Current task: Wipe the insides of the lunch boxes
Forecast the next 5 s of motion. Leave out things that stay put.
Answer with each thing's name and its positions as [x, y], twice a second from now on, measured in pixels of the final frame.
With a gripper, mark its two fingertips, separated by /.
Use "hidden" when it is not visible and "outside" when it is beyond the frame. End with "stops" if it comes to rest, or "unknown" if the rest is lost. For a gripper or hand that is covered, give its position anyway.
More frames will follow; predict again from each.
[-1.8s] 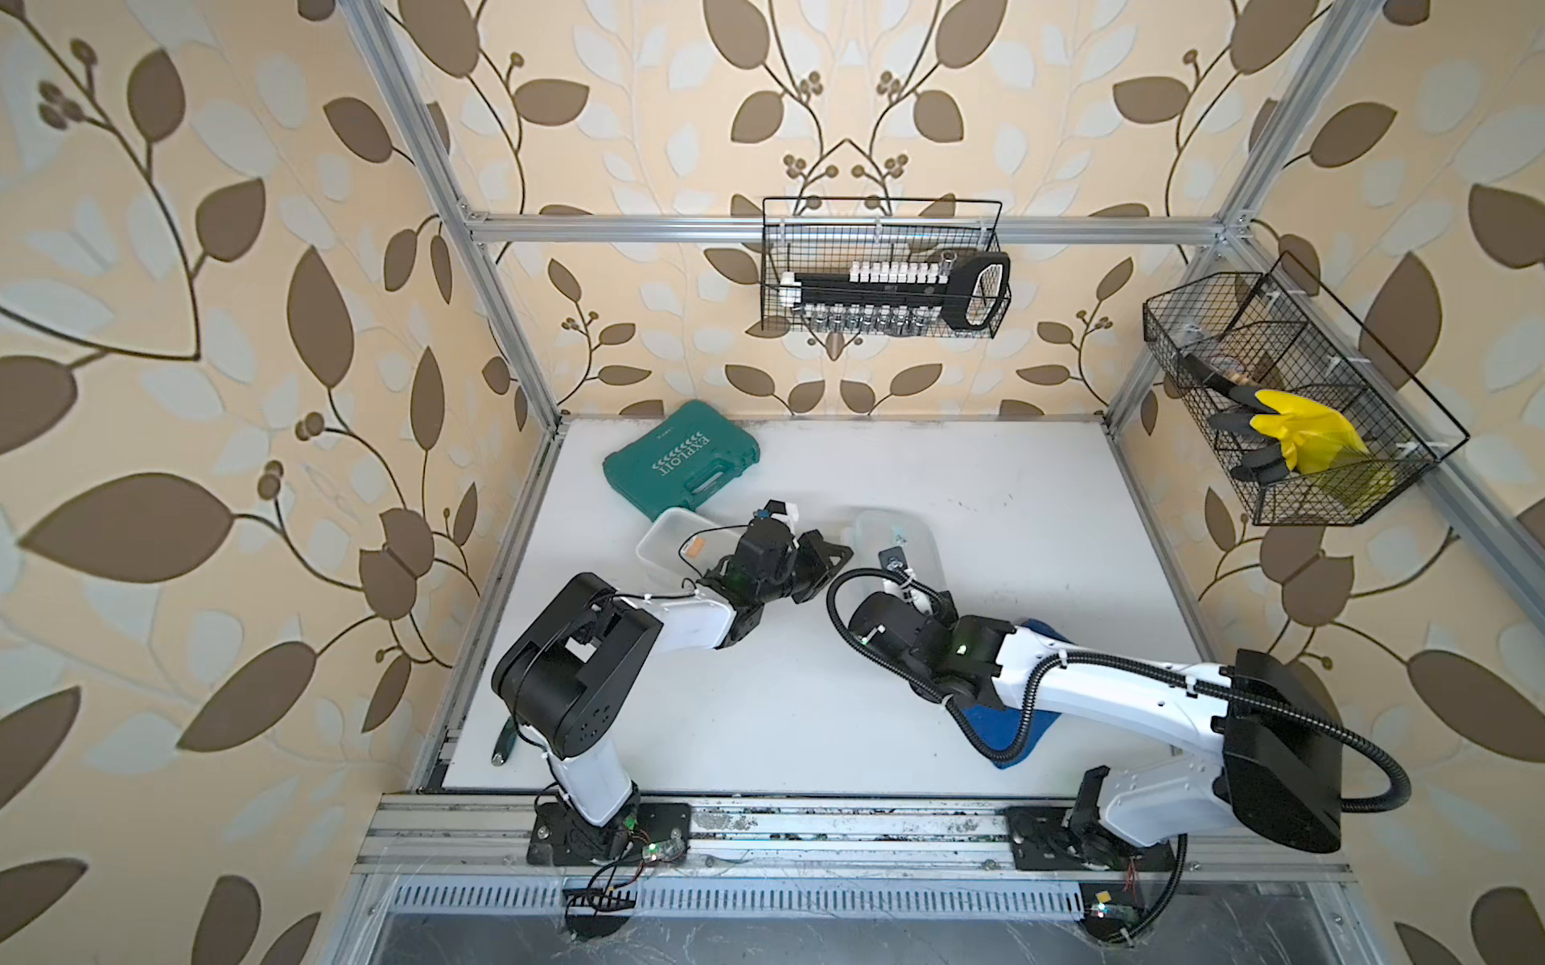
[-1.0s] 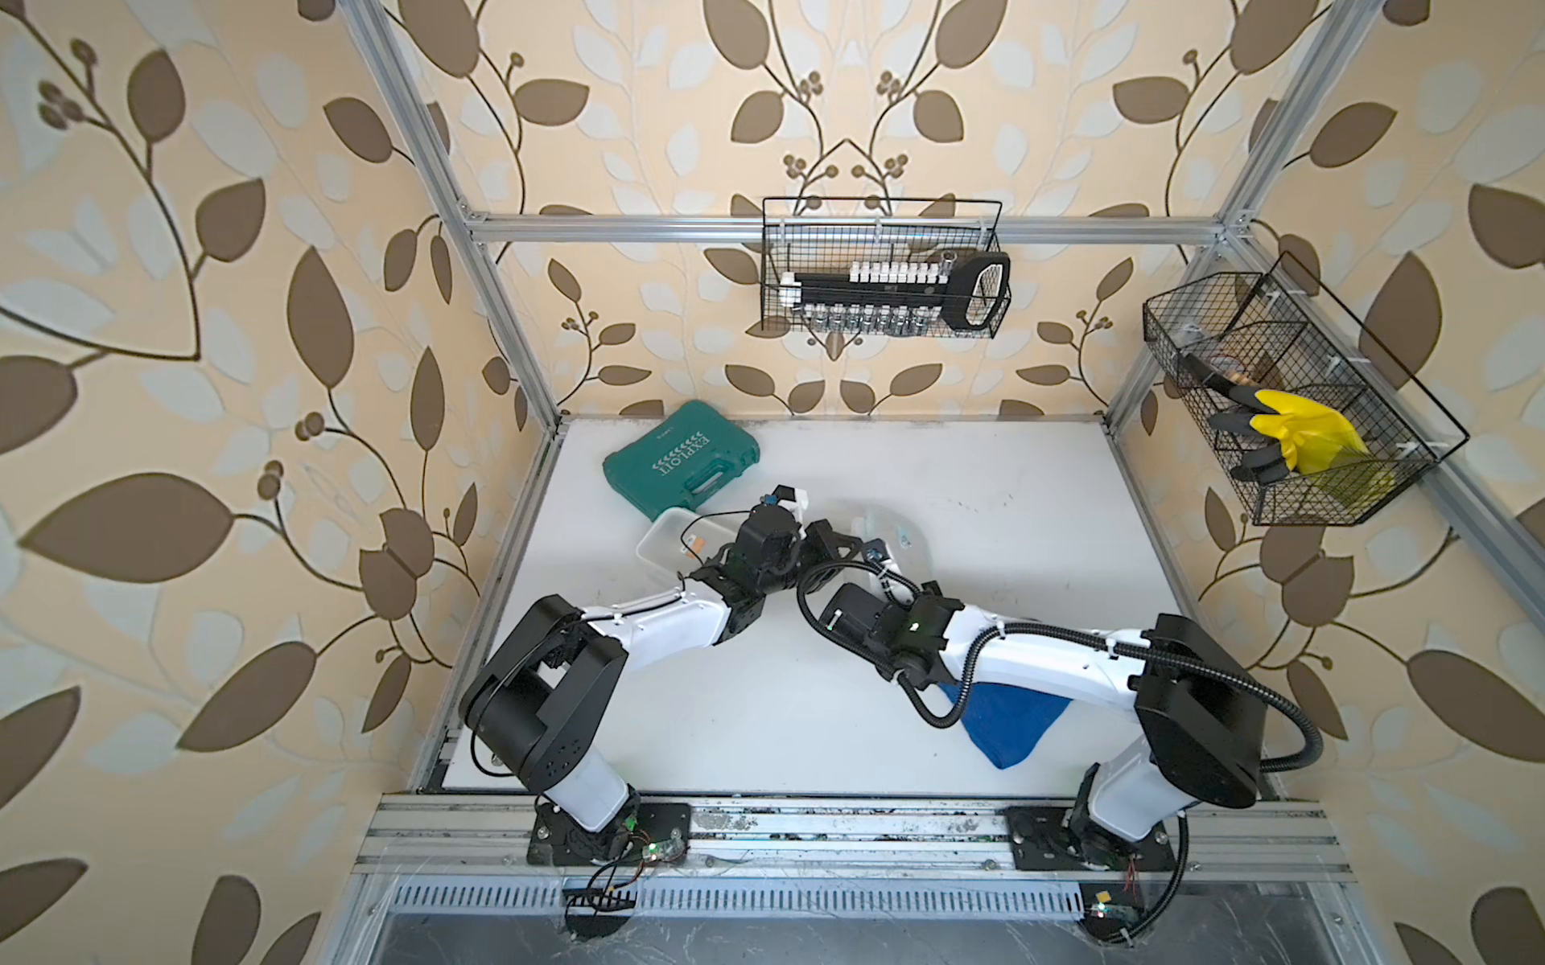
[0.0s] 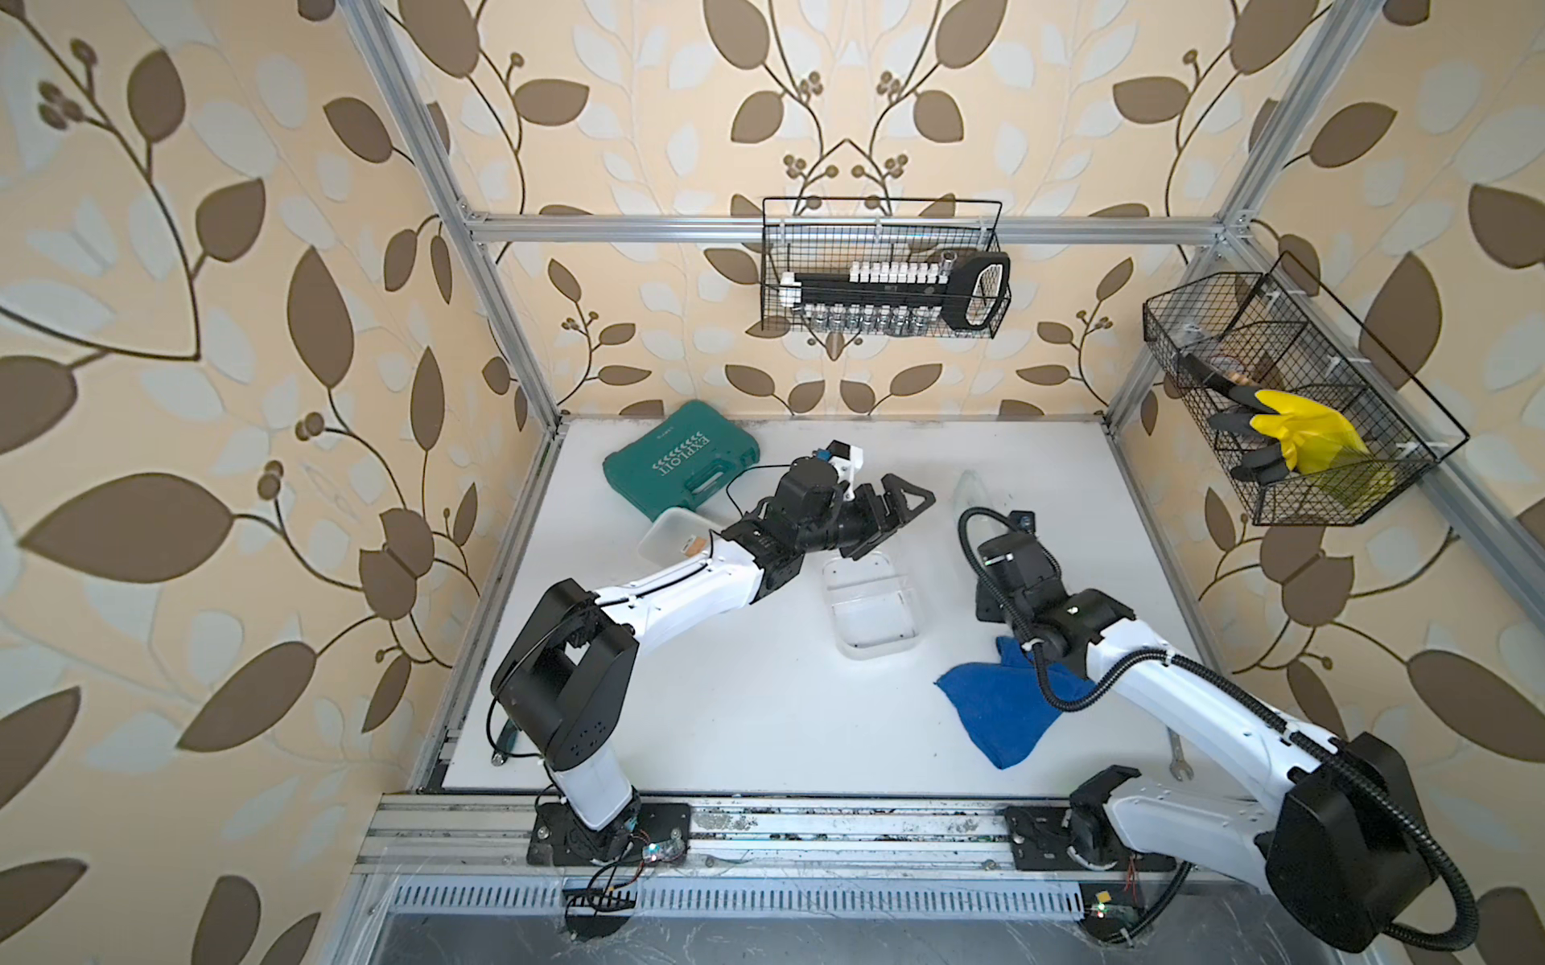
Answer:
blue cloth: [1014, 692] [1014, 692] [1013, 693] [1008, 698] [980, 667] [923, 601] [865, 619] [849, 615] [860, 614] stops
clear lid with pale green seal: [980, 514] [975, 569] stops
robot's left gripper: [896, 525]/[932, 497] [864, 545]/[909, 527] [803, 560]/[859, 554] [797, 564]/[853, 558] [780, 561]/[834, 552] [783, 568]/[834, 559] [801, 575]/[832, 568] [818, 570]/[823, 569] stops
robot's right gripper: [998, 582]/[1007, 583] [1024, 593]/[1068, 619] [1001, 639]/[1052, 659] [1000, 684]/[1049, 700] [1006, 672]/[1011, 673] [918, 579]/[921, 579] [858, 613]/[861, 613] [822, 628]/[825, 629] [834, 655]/[837, 654] [888, 635]/[891, 635] [822, 622]/[825, 622]

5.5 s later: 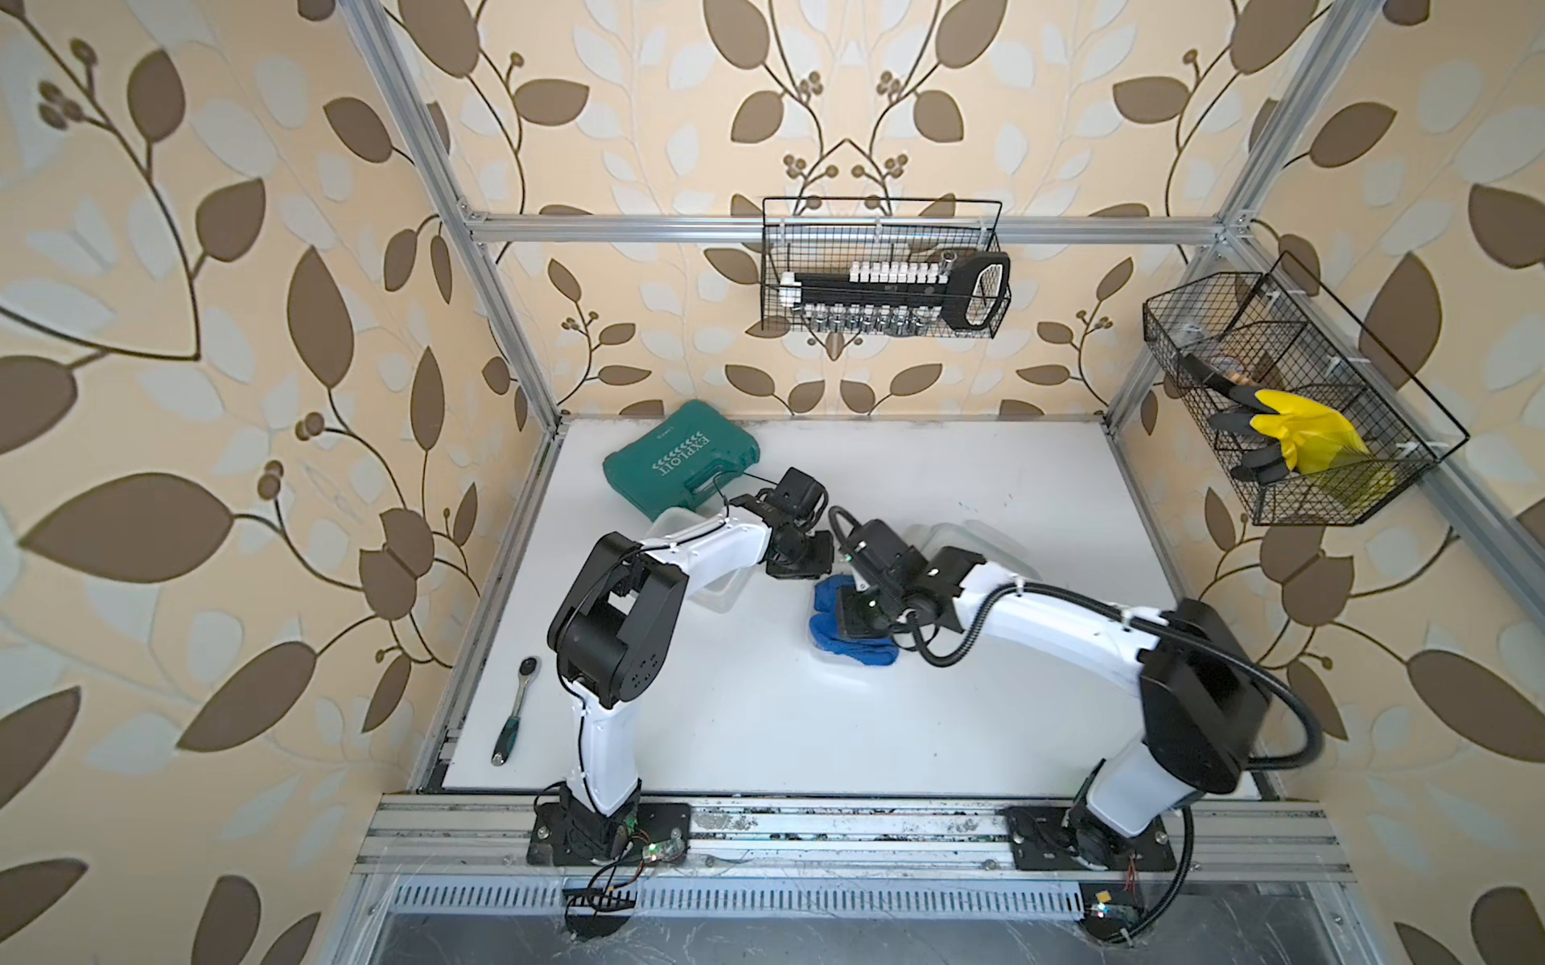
blue cloth: [852, 620] [867, 584] [835, 581] [826, 592] [827, 591] [848, 587] [851, 595] [841, 578] [909, 541] [1049, 563] [1045, 579]
clear plastic lunch box: [857, 606] [857, 593] [847, 589] [836, 598] [836, 604] [844, 603] [841, 609] [838, 602] [849, 568] [863, 539] [867, 540]
robot's left gripper: [820, 568]/[823, 567] [807, 556]/[842, 557] [788, 598]/[818, 599] [794, 626]/[799, 626] [788, 627]/[791, 627] [799, 615]/[802, 616] [789, 616]/[792, 616] [784, 617]/[787, 618] [801, 574]/[804, 575] [826, 557]/[838, 556] [806, 562]/[858, 556]
robot's right gripper: [841, 622]/[844, 622] [861, 559]/[864, 559] [828, 565]/[831, 566] [804, 578]/[806, 578] [807, 574]/[810, 575] [862, 566]/[865, 566] [842, 597]/[845, 597] [803, 579]/[805, 580] [908, 491]/[910, 492] [1056, 548]/[1058, 550] [1033, 543]/[1076, 580]

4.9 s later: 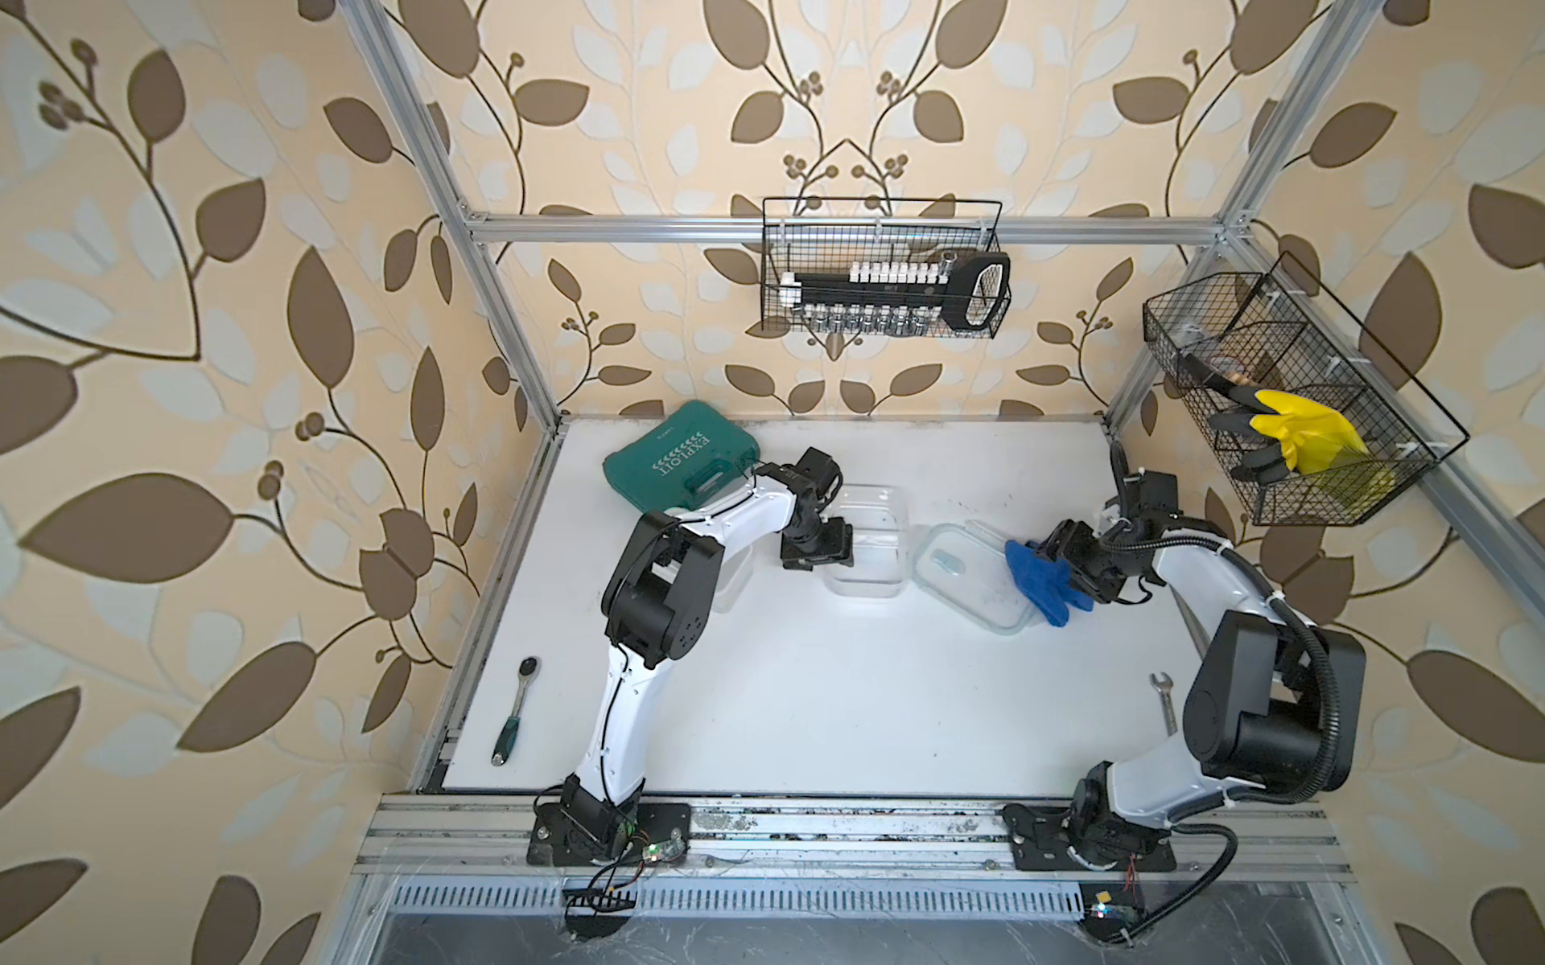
clear lunch box with orange sticker: [695, 560] [695, 560] [695, 560] [695, 560] [700, 560] [709, 561] [718, 562] [722, 562] [736, 565] stops
robot's left gripper: [815, 567]/[853, 562] [807, 538]/[862, 534] [669, 498]/[728, 482] [622, 550]/[675, 524] [644, 558]/[689, 532] [673, 598]/[716, 573] [653, 554]/[706, 528] [651, 560]/[698, 534] [684, 583]/[725, 559] [674, 613]/[719, 586] [669, 557]/[722, 533]
robot's right gripper: [1035, 551]/[1068, 579] [1039, 529]/[1082, 567] [846, 536]/[892, 541] [746, 577]/[787, 584] [726, 587]/[764, 598] [748, 562]/[780, 576] [754, 563]/[783, 576] [754, 565]/[782, 579] [764, 555]/[788, 569] stops

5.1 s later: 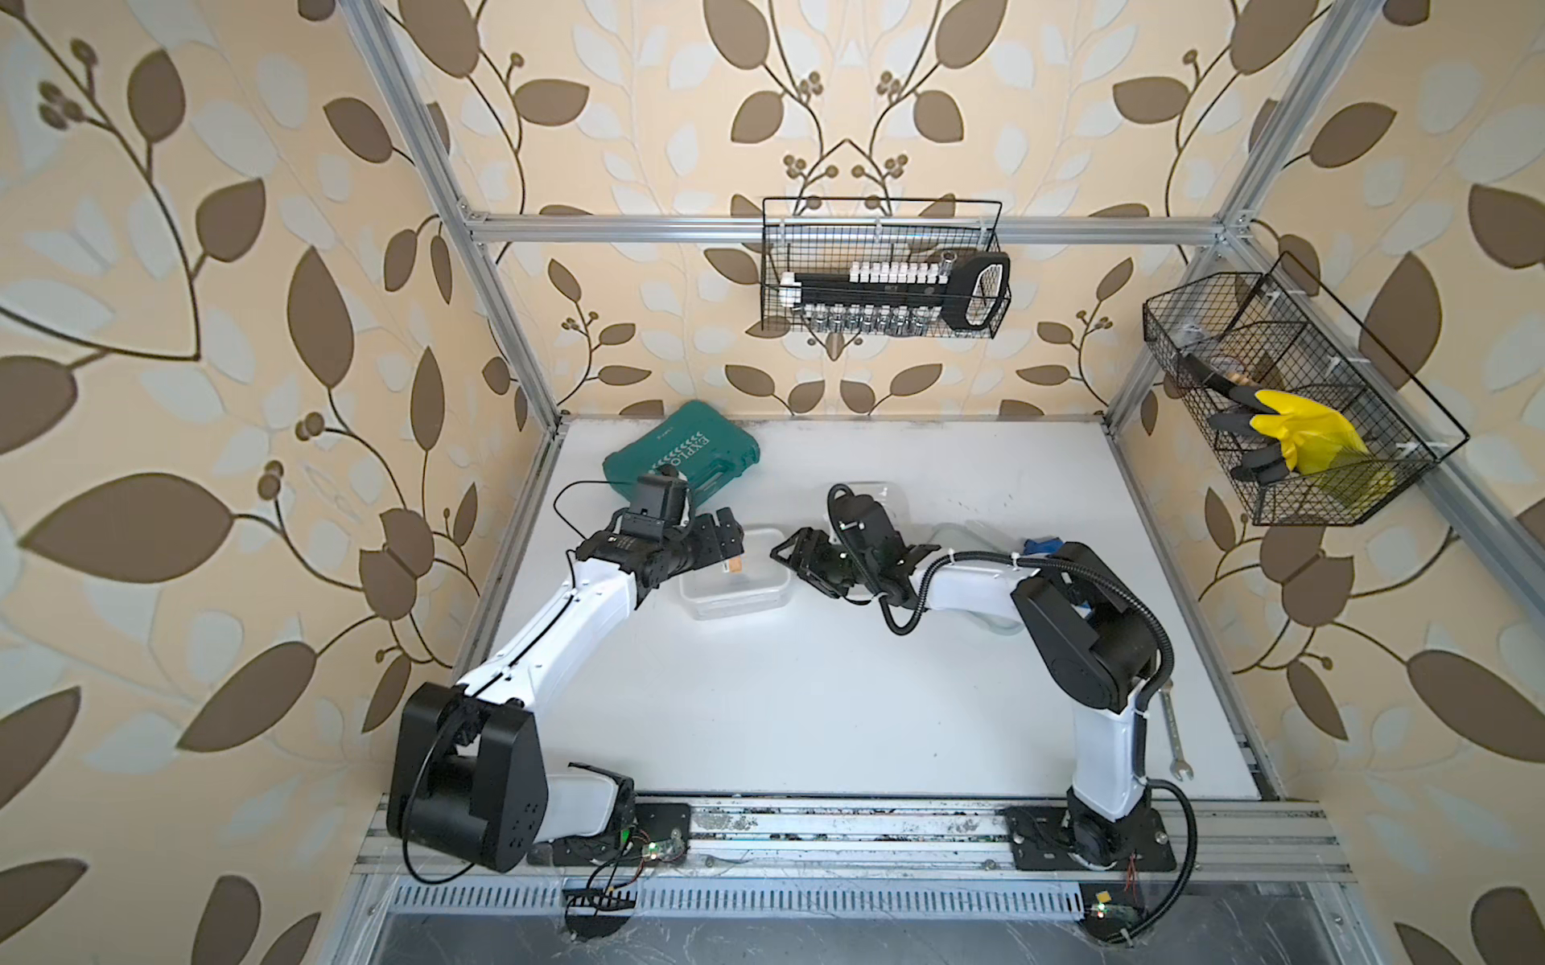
robot's left gripper: [687, 551]/[740, 532] [707, 555]/[756, 543] [720, 548]/[758, 539] [736, 543]/[763, 537] [745, 543]/[765, 538] [762, 545]/[781, 540] [775, 547]/[790, 543] [760, 557]/[789, 548] [641, 576]/[691, 543] [685, 599]/[722, 567] [693, 583]/[722, 547]
robot's right gripper: [773, 551]/[799, 571] [792, 567]/[815, 592] [783, 564]/[794, 591] [785, 556]/[790, 581] [786, 549]/[787, 570] [786, 550]/[786, 566] [789, 553]/[789, 557] [790, 548]/[791, 570] [798, 519]/[812, 549] [743, 504]/[778, 516] [740, 538]/[775, 526]

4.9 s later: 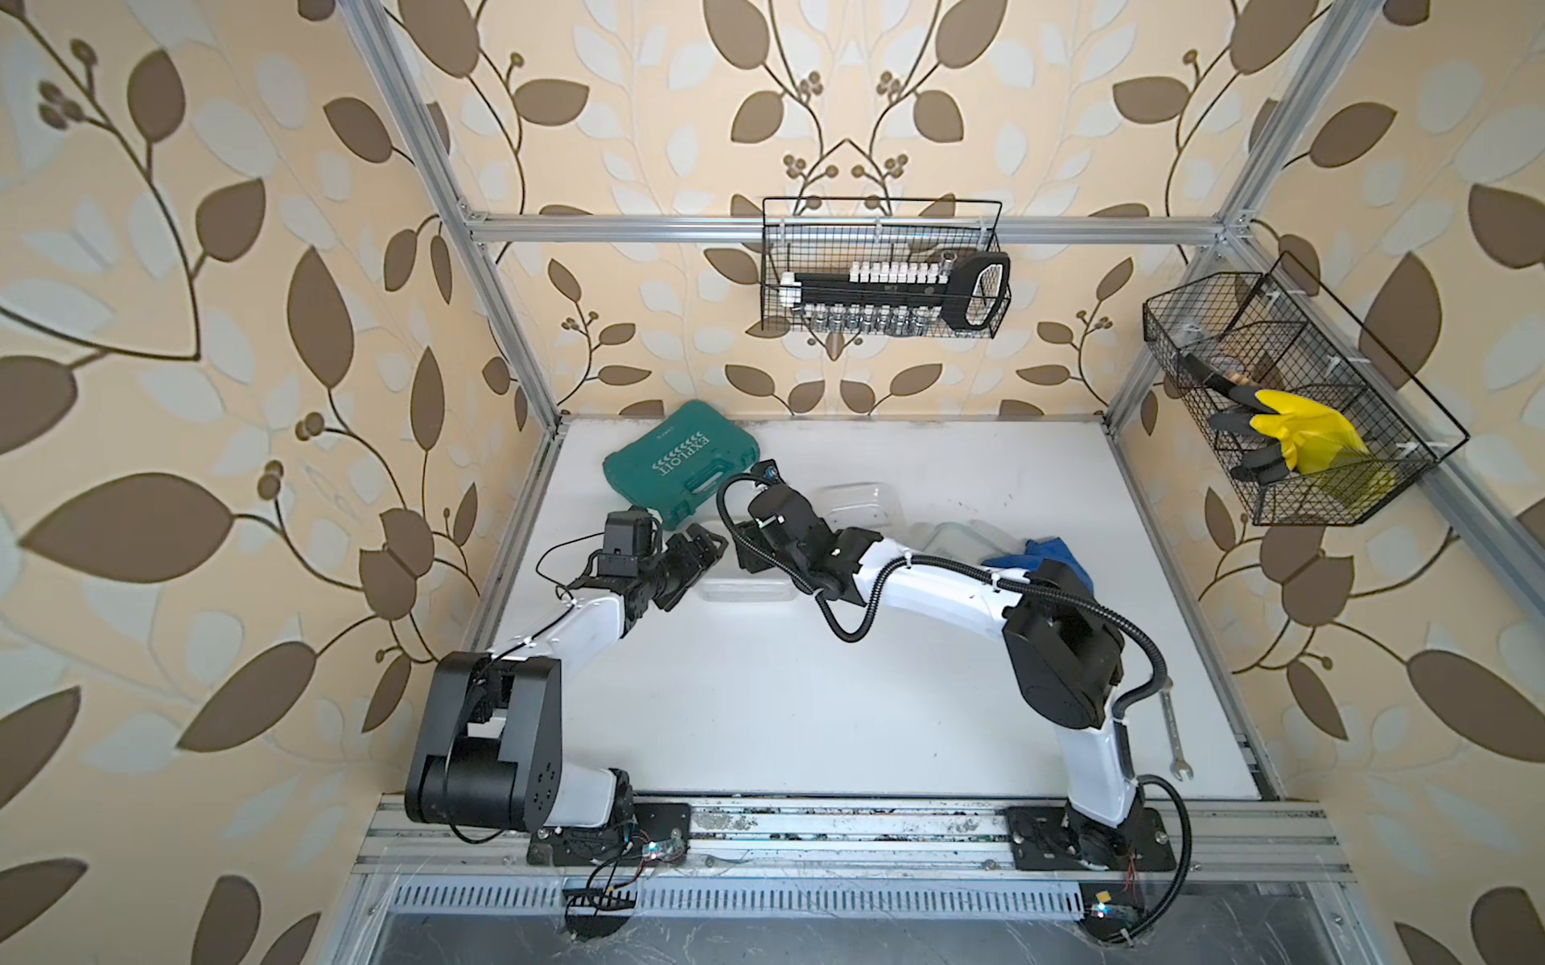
clear lunch box with orange sticker: [739, 565] [741, 565] [741, 565] [741, 565] [741, 565] [741, 565] [741, 565] [742, 564] [751, 561] [763, 557] [774, 559]
robot's left gripper: [692, 577]/[724, 543] [693, 590]/[713, 550] [694, 563]/[706, 535] [694, 557]/[699, 541] [686, 563]/[692, 547] [679, 561]/[689, 547] [680, 554]/[692, 541] [686, 541]/[702, 531] [698, 528]/[717, 521] [709, 527]/[728, 520] [735, 548]/[751, 539]
robot's right gripper: [734, 531]/[771, 521] [750, 553]/[774, 541] [750, 555]/[772, 544] [750, 552]/[767, 546] [744, 560]/[757, 556] [738, 563]/[748, 559] [739, 562]/[745, 560] [744, 558]/[748, 556] [754, 550]/[757, 548] stops

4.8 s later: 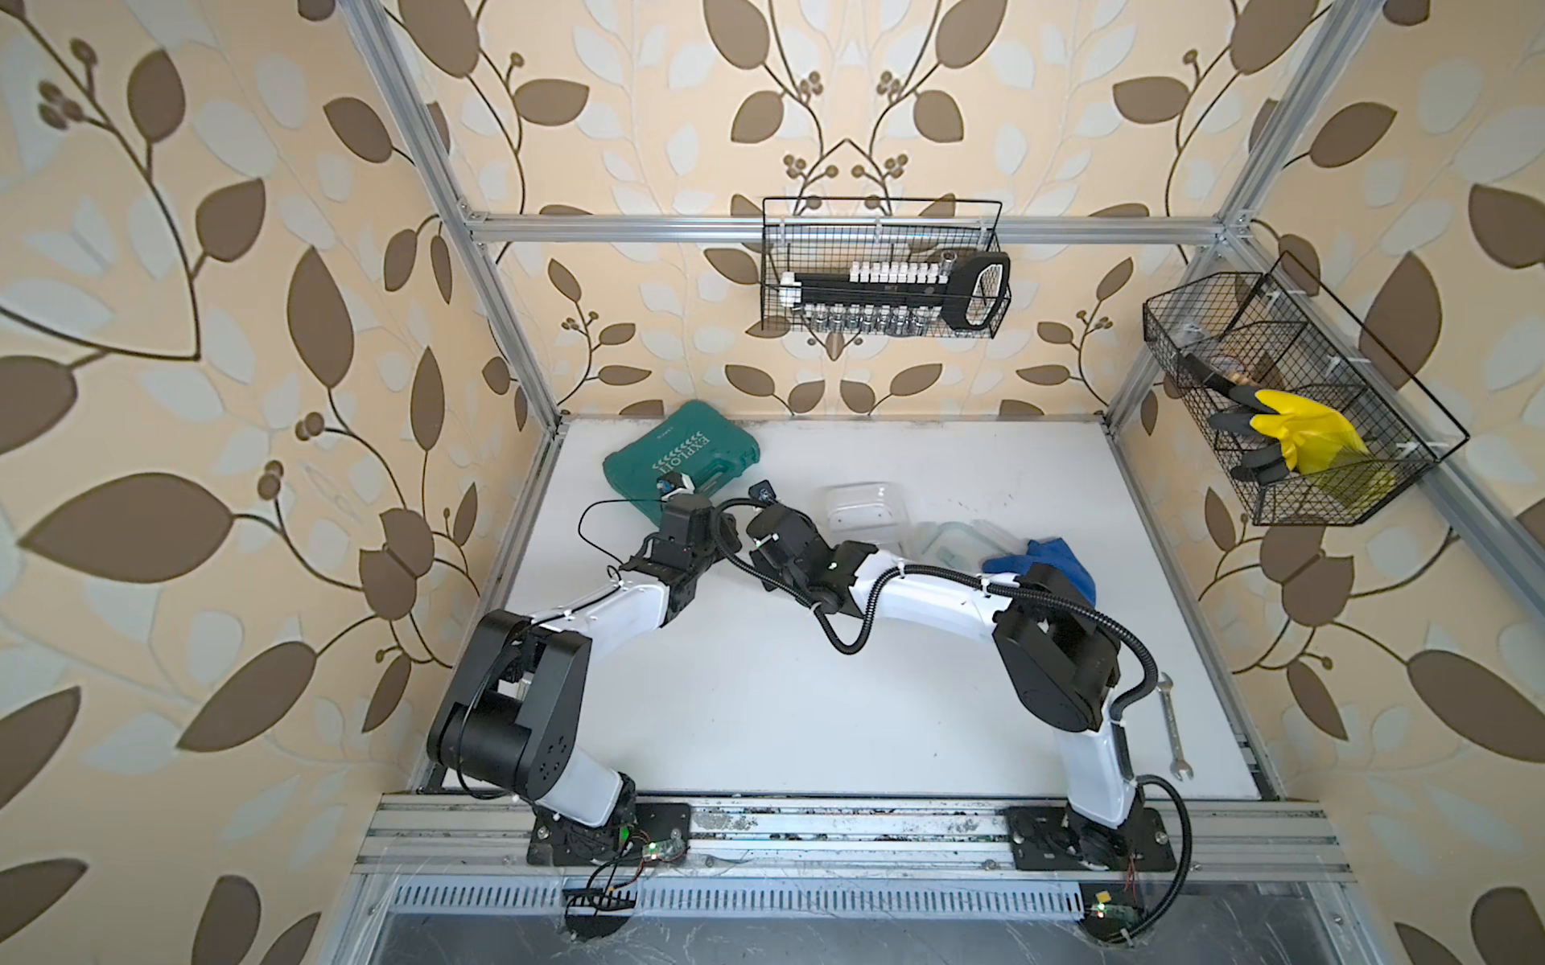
clear lunch box with orange sticker: [770, 555] [780, 566] [790, 577] [784, 587] [780, 593] stops
robot's left gripper: [717, 534]/[735, 525] [742, 552]/[757, 543] [742, 564]/[757, 555] [733, 579]/[747, 568] [729, 580]/[741, 566] [734, 581]/[743, 568] [714, 589]/[728, 576] [691, 599]/[692, 597] [657, 599]/[699, 569] [697, 551]/[744, 529] [725, 561]/[763, 547]
robot's right gripper: [771, 549]/[774, 548] [762, 556]/[764, 555] [765, 567]/[775, 563] [758, 581]/[770, 576] [753, 584]/[765, 580] [761, 594]/[769, 592] [754, 603]/[756, 602] [751, 603]/[752, 602] [751, 626]/[779, 616] [825, 628]/[861, 624] [807, 630]/[844, 629]

